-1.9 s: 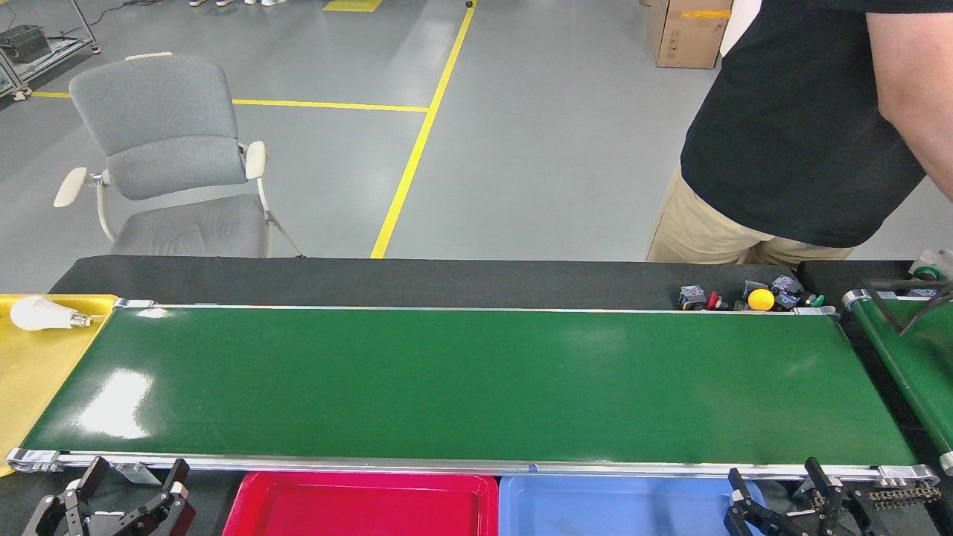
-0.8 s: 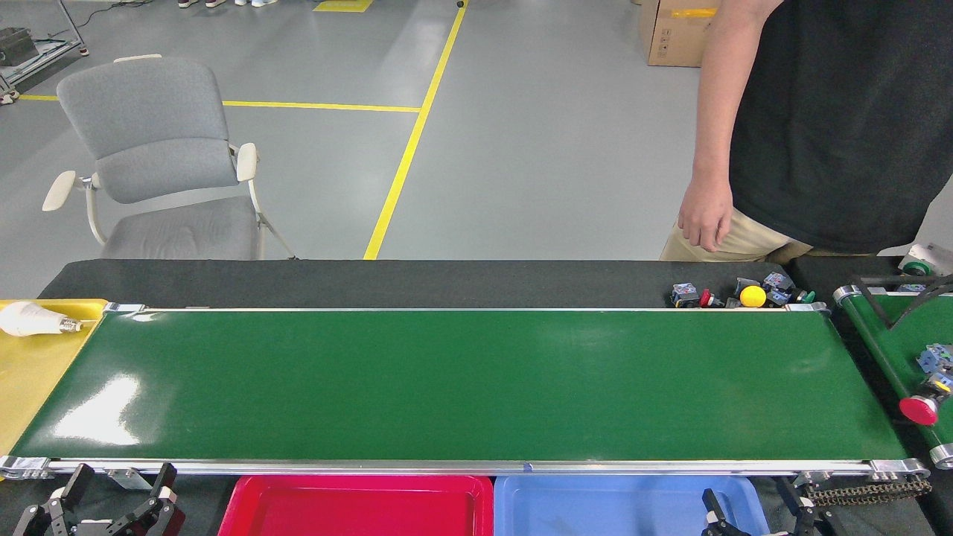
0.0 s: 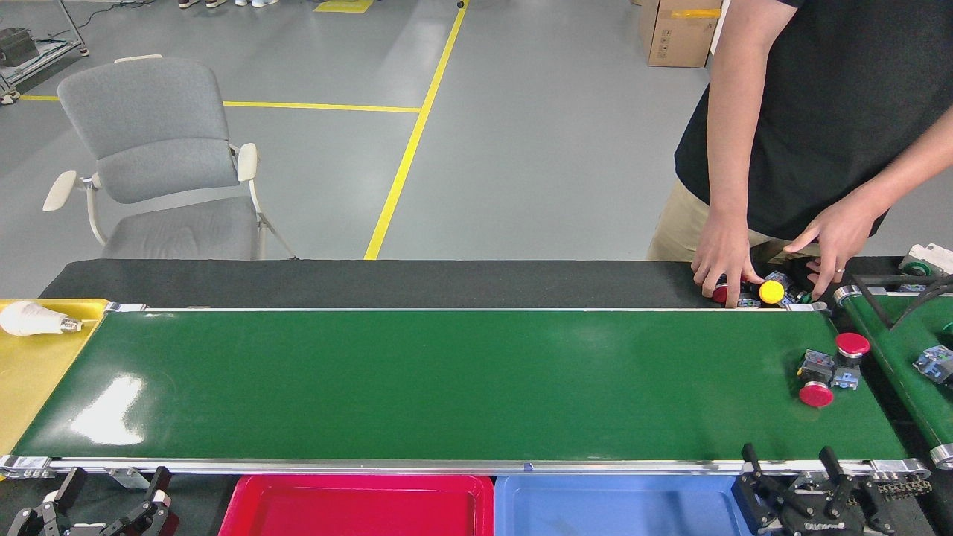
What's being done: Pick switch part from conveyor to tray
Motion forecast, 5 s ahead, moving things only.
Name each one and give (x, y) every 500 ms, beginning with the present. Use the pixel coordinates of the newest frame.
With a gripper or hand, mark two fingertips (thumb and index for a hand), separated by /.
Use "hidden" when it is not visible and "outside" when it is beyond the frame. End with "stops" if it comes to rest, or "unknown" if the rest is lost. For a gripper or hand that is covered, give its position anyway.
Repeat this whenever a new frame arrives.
red mushroom push button: (816, 378) (782, 378) (753, 378) (721, 373) (691, 363) (537, 425) hidden hidden hidden hidden hidden
red mushroom push button: (849, 360) (822, 366) (792, 367) (756, 365) (724, 356) (569, 407) hidden hidden hidden hidden hidden
red mushroom push button: (938, 366) (861, 396) (826, 393) (794, 385) (762, 379) (735, 381) (706, 383) (671, 382) (632, 380) (602, 380) (568, 380)
green push button: hidden (926, 347) (886, 355) (845, 360) (806, 360) (778, 362) (750, 364) (716, 363) (676, 362) (645, 360) (610, 359)
white circuit breaker: hidden hidden (934, 345) (921, 351) (886, 362) (855, 373) (829, 378) (795, 378) (757, 375) (727, 374) (692, 372)
red mushroom push button: hidden hidden hidden hidden hidden (925, 396) (887, 421) (830, 430) (790, 429) (757, 429) (718, 427)
red mushroom push button: hidden hidden hidden hidden hidden (949, 337) (940, 342) (914, 357) (857, 398) (827, 399) (790, 398)
red mushroom push button: hidden hidden hidden hidden hidden hidden hidden hidden (926, 343) (888, 365) (851, 375)
yellow push button: (773, 290) (750, 286) (750, 289) (749, 290) (748, 290) (754, 293) (756, 295) (789, 258) hidden hidden hidden
hand on the left: (761, 283)/(731, 307) (722, 291)/(717, 305) (733, 296)/(715, 307) (834, 258)/(819, 283) outside (774, 259)/(758, 277) (771, 277)/(750, 294) (801, 256)/(771, 270) outside (944, 283)/(920, 293) (886, 256)/(873, 265)
hand on the right: (785, 249)/(815, 298) (773, 280)/(785, 303) (772, 282)/(786, 306) outside outside outside (925, 283)/(947, 286) (928, 250)/(944, 270) outside outside outside
robot's left gripper: (87, 474)/(165, 475) (87, 476)/(165, 477) (92, 473)/(169, 474) (93, 471)/(171, 473) (93, 471)/(171, 472) (94, 471)/(171, 472) (111, 466)/(187, 475) (112, 468)/(188, 476) (116, 468)/(191, 476) (118, 458)/(193, 465) (121, 453)/(195, 461)
robot's right gripper: (826, 449)/(753, 445) (823, 412)/(754, 406) (794, 400)/(729, 396) (753, 361)/(710, 360) (705, 357)/(704, 357) (513, 401)/(509, 407) (423, 456)/(393, 526) (697, 458)/(632, 464) (697, 428)/(631, 428) (643, 384)/(583, 387) (573, 377)/(571, 377)

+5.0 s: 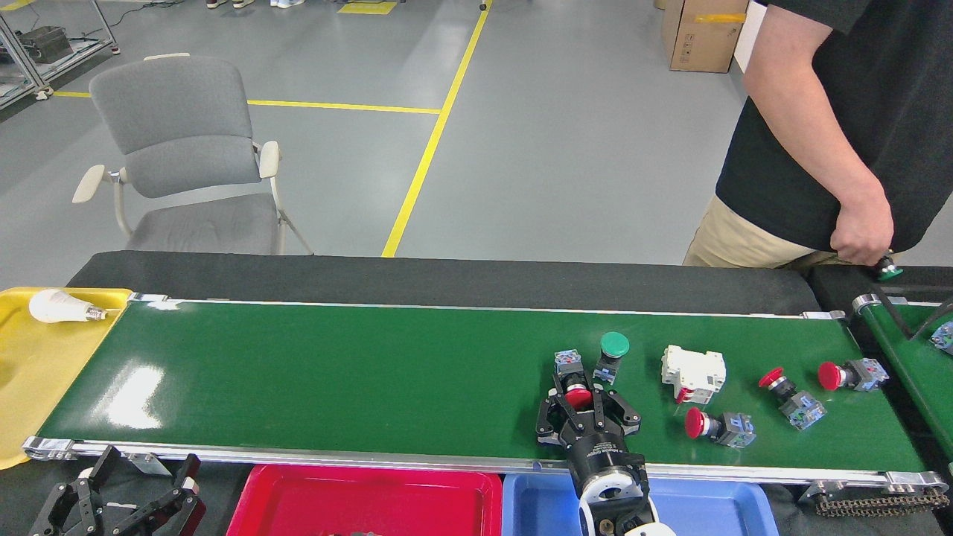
red mushroom push button: (572, 378) (421, 462) (377, 521) hidden hidden hidden hidden (381, 529) stops
green push button: (610, 359) (577, 356) (527, 353) (485, 353) (449, 353) (426, 364) (411, 466) hidden hidden hidden hidden
white circuit breaker: (692, 372) (661, 372) (611, 367) (568, 365) (532, 363) (501, 363) (480, 366) (461, 365) (430, 366) (390, 365) (358, 364)
red mushroom push button: (719, 427) (684, 426) (631, 420) (588, 416) (548, 415) (515, 415) (509, 444) (458, 492) (432, 510) stops
red mushroom push button: (791, 398) (758, 398) (704, 389) (661, 385) (622, 384) (591, 384) (568, 388) (547, 390) (513, 389) (473, 387) (439, 387)
red mushroom push button: (852, 375) (820, 375) (766, 365) (723, 359) (686, 359) (655, 359) (635, 364) (618, 367) (586, 367) (545, 365) (512, 364)
green push button: (946, 338) (936, 351) (863, 378) (802, 380) (760, 380) (729, 380) (710, 388) (691, 393) (658, 392) (614, 388) (576, 373)
yellow push button: hidden hidden (934, 344) (899, 345) (826, 375) (777, 382) (759, 391) (741, 398) (707, 398) (665, 394) (629, 390)
green push button: hidden hidden hidden (931, 322) (891, 322) (858, 341) (835, 377) (817, 393) (784, 393) (741, 388) (706, 388)
green push button: hidden hidden hidden hidden hidden (934, 314) (919, 328) (916, 347) (873, 353) (820, 347) (788, 346)
white circuit breaker: hidden hidden hidden hidden hidden hidden (943, 348) (944, 366) (915, 384) (849, 403) (813, 402)
hand on the left: (886, 256)/(873, 265) outside (715, 203)/(704, 208) (615, 164)/(605, 169) (553, 149)/(546, 150) (570, 165)/(564, 171) (580, 168)/(572, 174) (602, 167)/(594, 172) stops
hand on the right: outside outside (826, 217)/(828, 226) (736, 210)/(742, 219) (660, 173)/(663, 185) (660, 175)/(664, 187) (692, 180)/(697, 193) (711, 186)/(715, 199) stops
robot's left gripper: (120, 453)/(195, 461) (131, 454)/(204, 462) (324, 394)/(384, 420) (426, 381)/(481, 406) (422, 358)/(476, 379) (434, 364)/(436, 365) (402, 417)/(427, 437) (310, 466)/(365, 503) (203, 466)/(270, 478) (309, 384)/(369, 406) (320, 376)/(375, 392)
robot's right gripper: (573, 377)/(572, 377) (436, 435)/(395, 494) (562, 453)/(507, 485) (695, 444)/(628, 450) (599, 405)/(541, 426) (519, 406)/(512, 409) (523, 411)/(522, 412) (470, 480)/outside (644, 480)/(580, 494) (707, 428)/(639, 426) (632, 392)/(605, 393)

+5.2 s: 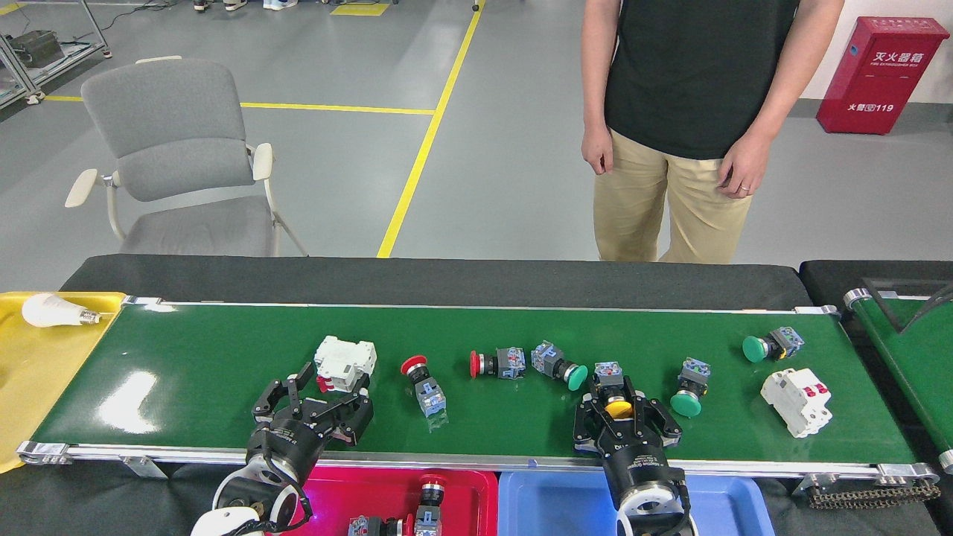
white circuit breaker: (344, 363) (334, 355) (309, 337) (339, 355) (505, 433) (566, 525) (573, 527) (568, 525) (561, 523) (551, 521) (560, 524)
red mushroom push button: (429, 508) (429, 508) (433, 506) (428, 508) (421, 511) (423, 510) (428, 509) (424, 509) (417, 510) (408, 511) (416, 511)
red mushroom push button: (423, 387) (390, 384) (361, 383) (322, 385) (277, 389) (246, 388) (222, 384) (185, 385) (148, 389) (151, 411) (261, 466)
red mushroom push button: (497, 363) (467, 362) (437, 360) (401, 362) (355, 365) (325, 364) (301, 361) (265, 362) (224, 368) (188, 377) (207, 374)
green push button: (558, 366) (517, 368) (484, 368) (446, 368) (404, 370) (373, 370) (348, 367) (311, 368) (270, 372) (234, 380) (254, 376)
yellow push button: (612, 389) (562, 387) (410, 491) (383, 501) (374, 505) (375, 506) (381, 503) (377, 502) (370, 504) (358, 507) (369, 506)
green push button: (689, 387) (657, 386) (627, 386) (588, 384) (544, 383) (512, 384) (485, 384) (448, 383) (406, 384) (359, 388) (336, 388)
green push button: (773, 345) (742, 344) (715, 345) (677, 343) (634, 340) (605, 341) (581, 342) (544, 340) (505, 340) (459, 341) (438, 341)
white circuit breaker: (797, 402) (762, 401) (732, 402) (690, 398) (645, 395) (612, 396) (584, 397) (562, 387) (571, 405) (645, 524) hidden
hand on the left: (609, 168)/(602, 174) (605, 168)/(596, 174) (606, 170)/(597, 176) (598, 168)/(589, 174) (587, 168)/(579, 174) (601, 178)/(592, 184) (604, 172)/(595, 178) (599, 169)/(590, 175) (586, 168)/(577, 173) (571, 170)/(562, 175) (580, 165)/(573, 171)
hand on the right: (719, 183)/(724, 195) (712, 183)/(717, 196) (715, 185)/(719, 198) (716, 180)/(723, 211) (708, 176)/(713, 205) (727, 180)/(729, 199) (727, 186)/(733, 205) (715, 186)/(722, 206) (695, 182)/(700, 204) (674, 176)/(677, 203) (688, 179)/(691, 205)
robot's left gripper: (328, 368)/(360, 375) (332, 370)/(337, 371) (302, 353)/(307, 354) (336, 373)/(343, 376) (510, 465)/(540, 496) (440, 443)/(500, 482) (140, 473)/(213, 471) (147, 404)/(214, 403) (128, 394)/(164, 389) (145, 404)/(148, 403) (265, 470)/(317, 508)
robot's right gripper: (613, 380)/(607, 380) (554, 382)/(553, 382) (433, 460)/(388, 522) (497, 424)/(446, 471) (767, 459)/(699, 457) (759, 456)/(692, 457) (622, 412)/(563, 434) (551, 393)/(550, 393) (591, 400)/(571, 410) (706, 479)/(648, 510) (727, 451)/(664, 462)

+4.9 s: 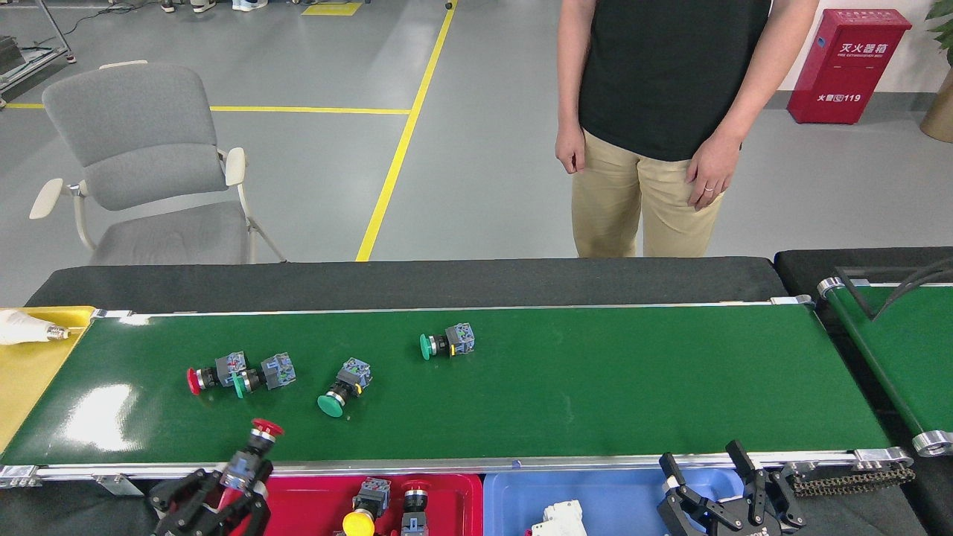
white circuit breaker: (560, 524) (559, 524) (552, 523) (533, 520) (524, 518) (529, 518) (540, 520) stops
red mushroom push button: (415, 511) (416, 511) (411, 512) (391, 515) (381, 518) (386, 517) (404, 514) (407, 514) stops
red mushroom push button: (250, 454) (291, 499) (311, 527) (295, 533) hidden (292, 533) (304, 530) stops
red mushroom push button: (216, 374) (182, 376) (137, 384) (69, 405) (19, 421) (3, 415) hidden hidden hidden hidden hidden
green push button: (264, 375) (228, 378) (184, 385) (116, 404) (62, 420) (37, 420) (30, 402) (3, 405) hidden hidden hidden
yellow push button: (366, 506) (376, 507) (375, 510) (356, 515) (347, 518) (352, 517) (374, 514) (378, 517) (381, 517) stops
green push button: (345, 387) (310, 389) (266, 394) (203, 410) (150, 423) (169, 418) (334, 526) (337, 524) stops
green push button: (447, 341) (414, 343) (373, 346) (313, 356) (265, 365) (240, 365) (228, 359) (189, 365) (160, 366) (125, 369) (104, 365)
hand on the left: (581, 165)/(573, 171) (579, 165)/(571, 171) (569, 165)/(561, 171) (536, 165)/(528, 171) (516, 165)/(508, 171) (525, 165)/(516, 170) (552, 165)/(543, 171) (543, 164)/(536, 170) (546, 164)/(539, 170) (547, 166)/(539, 172) (549, 176)/(540, 182)
hand on the right: (688, 179)/(691, 205) (687, 179)/(690, 203) (676, 177)/(678, 199) (641, 173)/(643, 194) (618, 171)/(621, 192) (627, 171)/(630, 192) (656, 173)/(659, 193) (649, 170)/(652, 192) (652, 171)/(655, 192) (647, 171)/(650, 192) (642, 184)/(647, 205)
robot's left gripper: (246, 460)/(285, 483) (235, 472)/(292, 501) (123, 496)/(194, 501) (153, 444)/(215, 457) (129, 424)/(172, 425) (184, 419)/(186, 419) (284, 506)/outside (81, 512)/(158, 509) (67, 520)/(146, 514) (58, 520)/(138, 513) (46, 512)/(128, 508)
robot's right gripper: (731, 445)/(669, 457) (741, 450)/(674, 454) (741, 438)/(673, 442) (725, 427)/(660, 437) (717, 426)/(653, 439) (713, 429)/(649, 441) (714, 431)/(650, 443) (752, 430)/(682, 436) (775, 433)/(704, 432) (776, 426)/(704, 425) (756, 409)/(686, 411)

